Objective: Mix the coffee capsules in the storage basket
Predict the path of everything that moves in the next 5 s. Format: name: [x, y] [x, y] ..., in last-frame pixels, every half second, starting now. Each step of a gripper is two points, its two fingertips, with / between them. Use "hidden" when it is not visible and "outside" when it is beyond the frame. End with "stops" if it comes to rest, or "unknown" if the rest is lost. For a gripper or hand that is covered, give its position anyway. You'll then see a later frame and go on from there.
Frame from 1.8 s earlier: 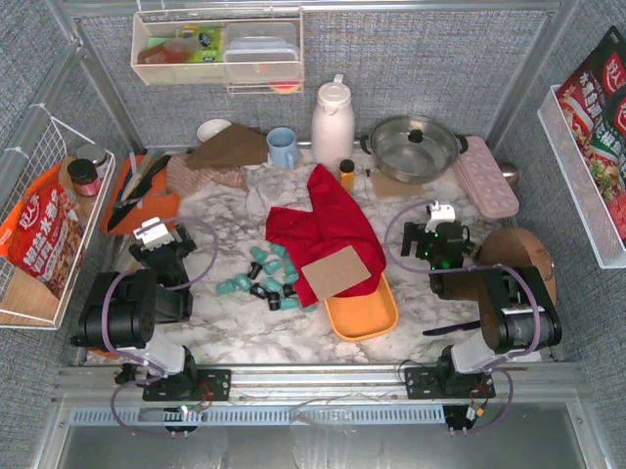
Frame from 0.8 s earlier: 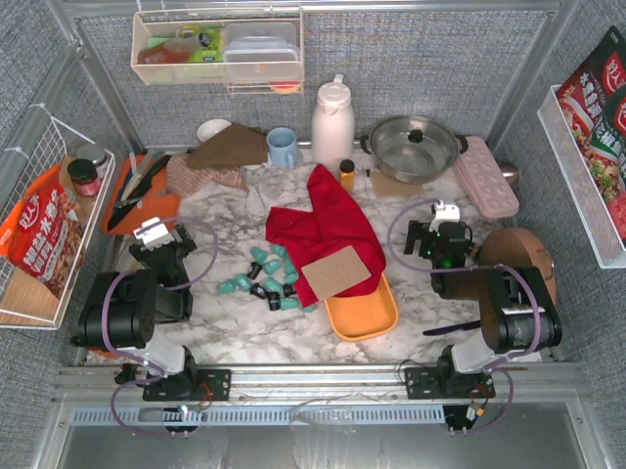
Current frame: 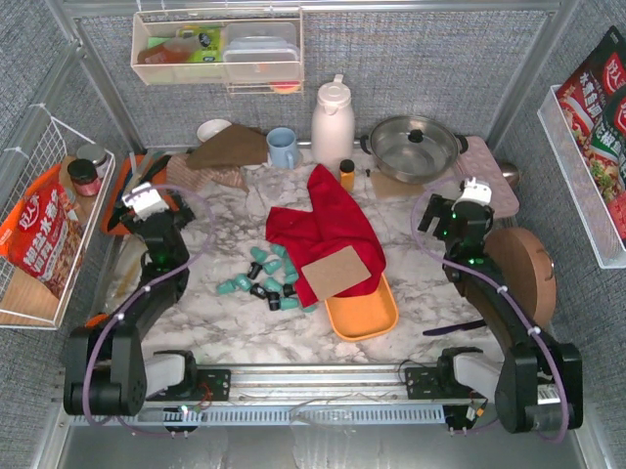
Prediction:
robot's left gripper: [144, 215]/[175, 198] [153, 213]/[185, 196] [169, 240]/[203, 230] [181, 240]/[214, 234] [215, 245]/[247, 244] [264, 259]/[290, 263] [291, 256]/[316, 262] [302, 260]/[321, 264] [302, 261]/[320, 265] [296, 264]/[317, 269] [298, 267]/[317, 271]
robot's right gripper: [427, 211]/[460, 219] [435, 221]/[468, 233] [419, 239]/[450, 245] [412, 249]/[443, 251] [401, 262]/[427, 259] [385, 285]/[405, 280] [368, 286]/[384, 282] [359, 279]/[370, 277] stops

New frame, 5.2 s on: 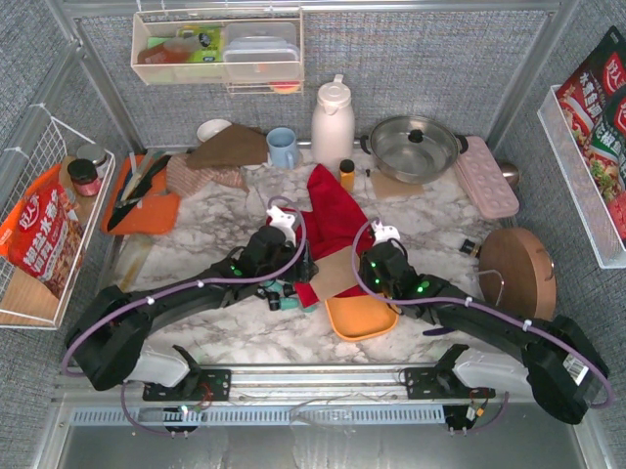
tan cardboard piece: [335, 273] [335, 273] [335, 273] [336, 273] [337, 265] [321, 246] [288, 220] [250, 208] [209, 213] [188, 221] [194, 221]
robot's left gripper: [300, 265]/[319, 269] [302, 266]/[320, 269] [306, 268]/[322, 271] [315, 267]/[318, 267] [319, 259]/[319, 259] [320, 248]/[320, 248] [281, 223]/[281, 223] [233, 201]/[233, 201] [188, 214]/[188, 214] [177, 229]/[177, 229] [180, 228]/[180, 228]
robot's right gripper: [357, 275]/[365, 274] [357, 276]/[366, 275] [356, 275]/[364, 274] [356, 276]/[364, 274] [356, 270]/[369, 268] [367, 260]/[390, 255] [371, 256]/[395, 247] [373, 262]/[396, 252] [370, 269]/[393, 260] [369, 273]/[391, 263] [369, 274]/[391, 264]

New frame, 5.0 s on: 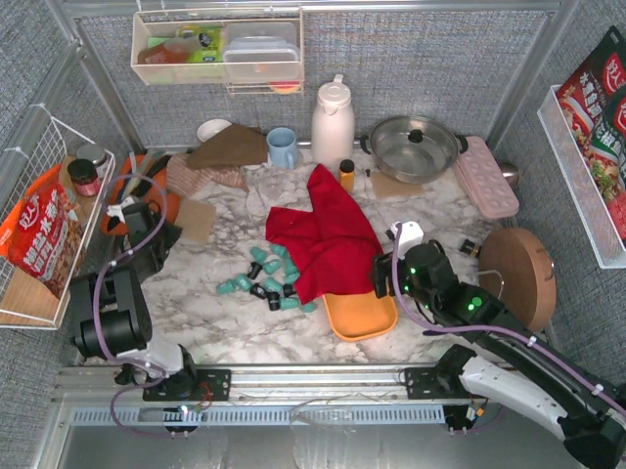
red cloth: [327, 237] [327, 237] [327, 237] [327, 237] [327, 237] [327, 237] [326, 237] [326, 232] [326, 225] [326, 221] [325, 218]
robot's left gripper: [179, 228]/[179, 228] [167, 241]/[181, 225] [175, 236]/[199, 216] [235, 246]/[266, 244] [234, 244]/[268, 246] [227, 253]/[261, 258] [227, 253]/[261, 259] [231, 252]/[265, 258] [268, 225]/[296, 241] [294, 227]/[315, 252] [310, 219]/[327, 244]
robot's right gripper: [369, 274]/[391, 264] [368, 275]/[390, 265] [363, 277]/[384, 267] [344, 300]/[356, 285] [331, 310]/[333, 291] [322, 298]/[324, 284] [326, 289]/[327, 285] [324, 273]/[324, 273] [331, 245]/[331, 245] [331, 234]/[331, 234] [327, 230]/[327, 230]

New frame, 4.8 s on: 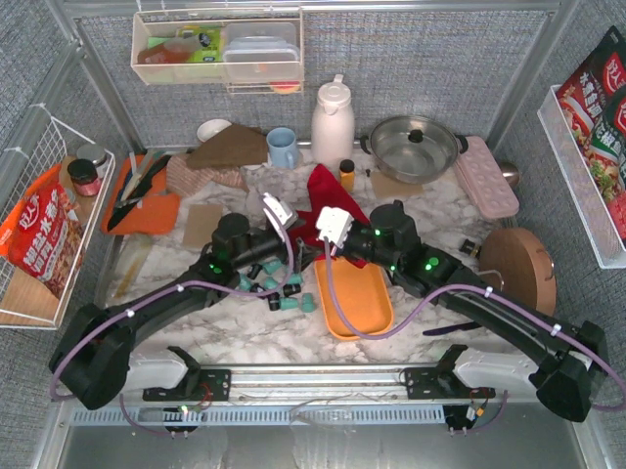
red cloth: [326, 219] [323, 215] [318, 212] [316, 212] [323, 207] [351, 187] [390, 184] [419, 197] [423, 213] [428, 212] [433, 211]
robot's left gripper: [307, 222]/[325, 249] [318, 221]/[318, 221] [314, 175]/[314, 175] [322, 175]/[322, 175] [323, 179]/[323, 179] [258, 167]/[292, 189] [223, 187]/[261, 199] [215, 207]/[253, 220] [214, 213]/[251, 226] [216, 214]/[253, 228] [217, 217]/[253, 232]
robot's right gripper: [327, 232]/[327, 232] [331, 229]/[331, 229] [330, 228]/[341, 202] [321, 203]/[332, 177] [310, 199]/[310, 199] [354, 137]/[354, 137] [427, 120]/[427, 120] [472, 149]/[472, 149] [451, 181]/[462, 182] [444, 172]/[469, 177] [401, 271]/[420, 270]

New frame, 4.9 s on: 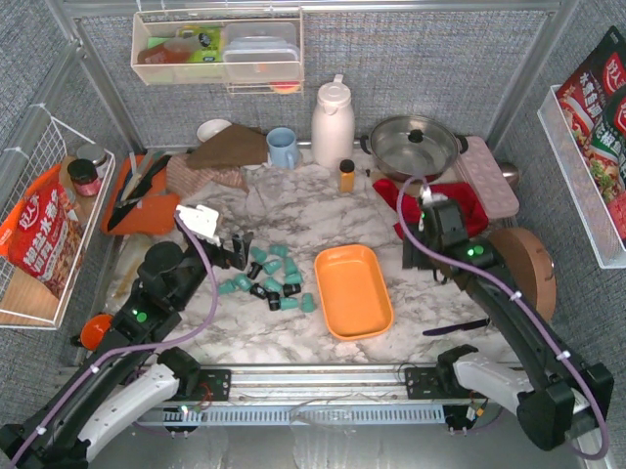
orange storage basket: [353, 292] [353, 292] [353, 292] [351, 284] [346, 258] [342, 234] stops
robot's left gripper: [216, 217]/[253, 232] [219, 218]/[255, 232] [218, 218]/[255, 232] [217, 218]/[253, 232] [217, 217]/[254, 232] [218, 218]/[254, 232] [220, 218]/[256, 232] [233, 222]/[267, 235] [223, 243]/[258, 244] [191, 277]/[224, 262] [195, 294]/[224, 277]
robot's right gripper: [404, 257]/[424, 256] [383, 296]/[397, 294] [380, 287]/[386, 286] [379, 278]/[379, 278] [372, 244]/[372, 244] [370, 229]/[370, 229] [365, 225]/[376, 226] [380, 223]/[397, 220] [382, 247]/[402, 239] [382, 250]/[409, 240] [381, 250]/[413, 239]

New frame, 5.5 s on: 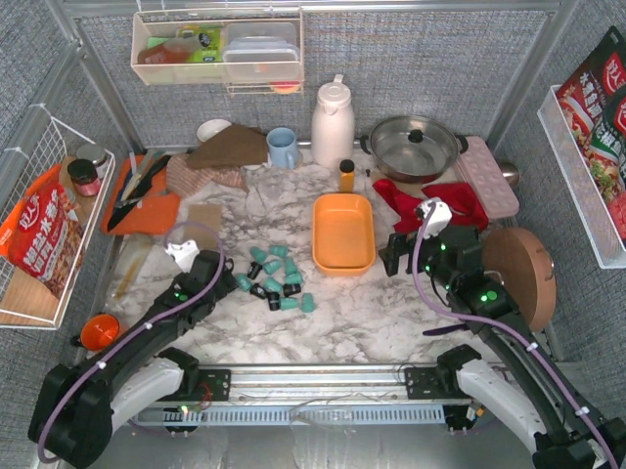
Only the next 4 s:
teal coffee capsule: hidden hidden hidden hidden [266, 234] [291, 229] [317, 226] [330, 228] [336, 230]
robot's left gripper: [210, 291]/[232, 277] [215, 294]/[233, 284] [213, 293]/[233, 284] [217, 285]/[232, 278] [239, 246]/[254, 244] [294, 221]/[306, 230] [312, 214]/[321, 229] [329, 221]/[335, 238] [337, 225]/[343, 242]
robot's right gripper: [380, 251]/[411, 240] [379, 251]/[410, 241] [377, 253]/[408, 242] [376, 253]/[406, 242] [370, 256]/[398, 241] [361, 248]/[385, 228] [352, 236]/[375, 230] [337, 228]/[351, 225] [332, 229]/[344, 226]

